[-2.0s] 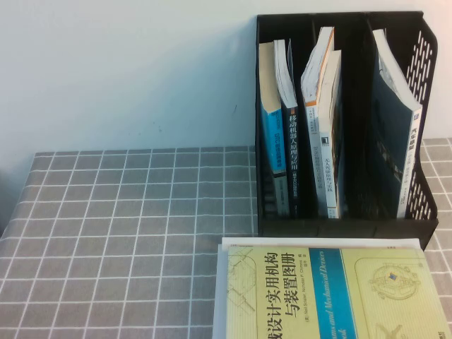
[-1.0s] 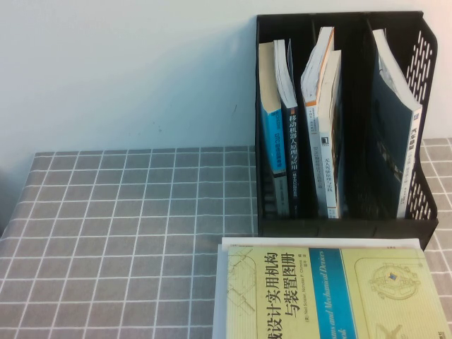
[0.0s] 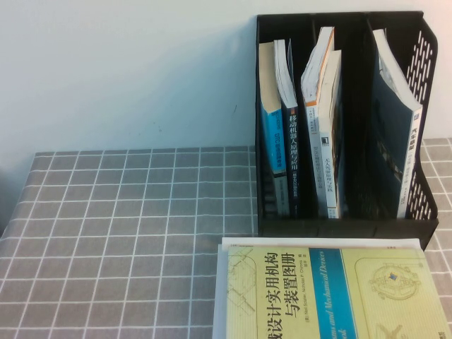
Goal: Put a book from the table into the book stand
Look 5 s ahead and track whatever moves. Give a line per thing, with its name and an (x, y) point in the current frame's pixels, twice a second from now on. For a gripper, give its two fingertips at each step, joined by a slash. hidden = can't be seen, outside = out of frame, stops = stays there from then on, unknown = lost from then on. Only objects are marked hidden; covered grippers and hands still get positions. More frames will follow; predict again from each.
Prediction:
yellow-green book with blue stripe: (336, 309) (336, 309) (336, 309) (336, 309) (336, 309) (336, 309) (335, 309) (333, 308) (327, 299) (306, 299) (299, 301)
robot's left gripper: outside outside outside (134, 261)/(134, 261) (168, 253)/(168, 253) (178, 250)/(178, 249) (180, 254)/(182, 253) (179, 242)/(181, 239) (178, 242)/(183, 237) (162, 253)/(185, 226) (176, 301)/(200, 274)
robot's right gripper: outside outside outside outside (444, 296)/(444, 296) (425, 278)/(425, 278) (449, 292)/(449, 292) (439, 310)/(439, 310) (430, 292)/(430, 292) (411, 294)/(411, 294) (399, 292)/(399, 292)

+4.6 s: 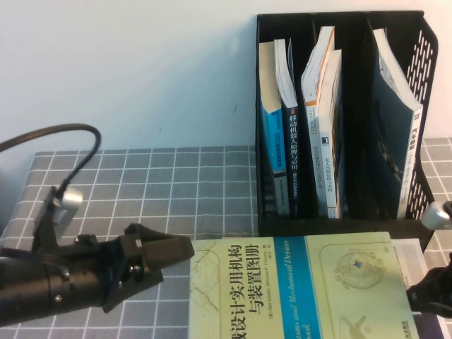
yellow-green book with blue stripe: (301, 299) (298, 302) (295, 304) (286, 307) (278, 309) (278, 309) (273, 295) (258, 258) (377, 172) (420, 29) (401, 34)
robot's left gripper: (162, 260)/(187, 234) (177, 308)/(201, 281) (206, 320)/(221, 292) (208, 322)/(219, 301) (191, 314)/(201, 290) (192, 312)/(200, 293) (193, 309)/(198, 295) (187, 220)/(193, 211) (302, 81)/(315, 71) outside outside
robot's right gripper: (406, 293)/(406, 293) (399, 292)/(399, 292) (401, 295)/(401, 295) (388, 295)/(388, 295) (387, 294)/(387, 294) (387, 294)/(387, 294) (382, 271)/(382, 271) outside outside outside outside

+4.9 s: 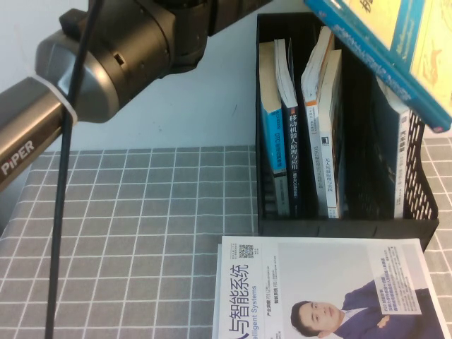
yellow-green book with blue stripe: (403, 32) (395, 41) (388, 51) (389, 39) (388, 36) (386, 64) (386, 81) (386, 99) (391, 105) (398, 107) (403, 109)
dark book with white spine: (390, 127) (381, 128) (373, 130) (376, 129) (379, 129) (377, 129) (374, 130) (371, 130) (376, 128) (383, 127) (389, 125)
robot's left gripper: outside outside outside outside outside outside outside (388, 15)/outside (442, 38)/outside outside outside
robot's right gripper: outside outside (421, 41)/(421, 41) (423, 8)/(423, 8) (413, 31)/(413, 31) (415, 66)/(415, 66) outside outside outside outside outside

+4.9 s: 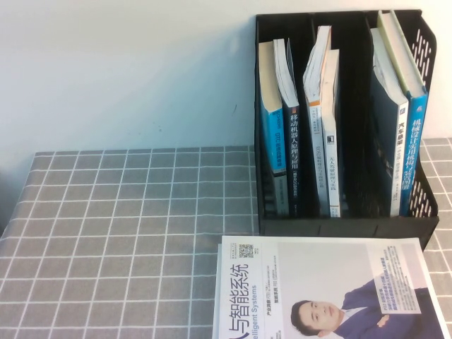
robot's left gripper: outside outside (109, 62)/(109, 62) (125, 178)/(125, 178) (61, 187)/(61, 187) outside outside outside outside stops

